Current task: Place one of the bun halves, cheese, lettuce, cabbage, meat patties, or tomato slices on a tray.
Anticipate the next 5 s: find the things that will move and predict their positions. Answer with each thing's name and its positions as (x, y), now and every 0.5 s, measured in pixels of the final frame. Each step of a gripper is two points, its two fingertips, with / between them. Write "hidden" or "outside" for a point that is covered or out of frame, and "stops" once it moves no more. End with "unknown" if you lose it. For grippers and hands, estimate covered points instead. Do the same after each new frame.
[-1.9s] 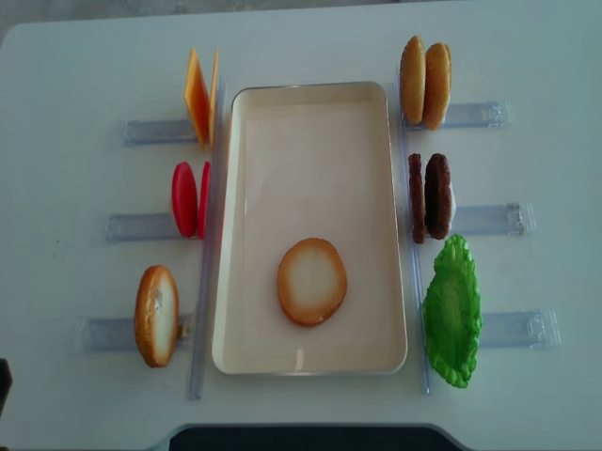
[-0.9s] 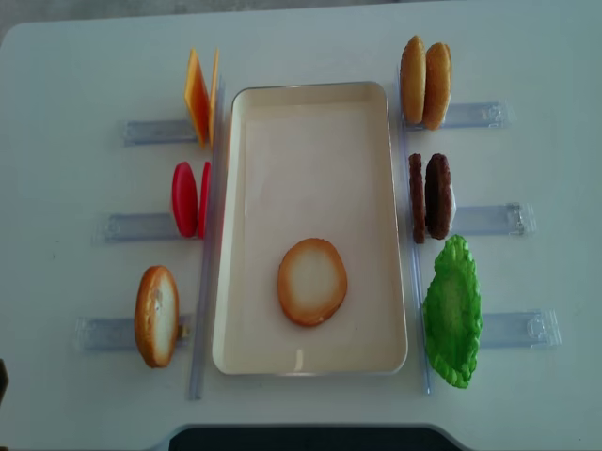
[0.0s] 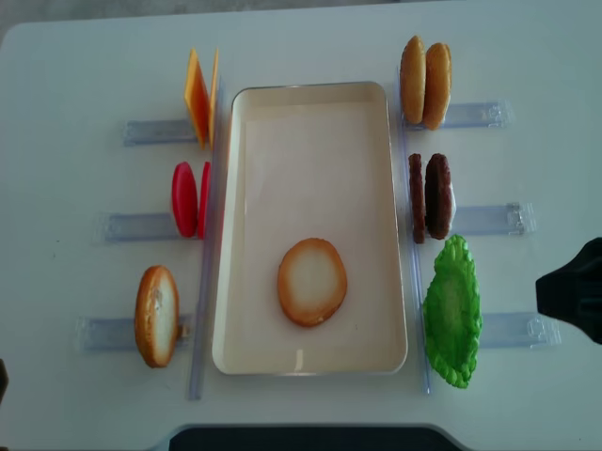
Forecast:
green lettuce leaf: (454, 306) (454, 306) (454, 306) (451, 305) (448, 305) (447, 304) (444, 296) (305, 298) (253, 268) (274, 272) (291, 278)
right gripper: (539, 298)/(555, 303) (464, 320)/(490, 323) (434, 283)/(468, 293) (430, 282)/(456, 290) (426, 281)/(445, 286) (424, 281)/(438, 284) (427, 270)/(440, 274) (333, 274)/(344, 279) (282, 242)/(290, 247) (291, 246)/(297, 251) (295, 254)/(301, 258)

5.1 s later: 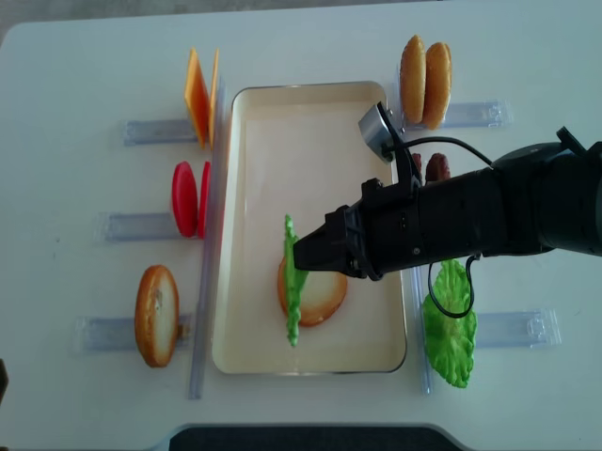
green lettuce leaf: (293, 279) (298, 277) (279, 304) (288, 282) (295, 264) (307, 270) (313, 272) stops
right gripper: (295, 255)/(301, 259) (297, 253)/(303, 258) (286, 279)/(292, 283) (299, 260)/(306, 265) (312, 242)/(321, 248) (322, 250)/(348, 264) (353, 237)/(380, 256) (478, 271)/(515, 278) outside outside outside

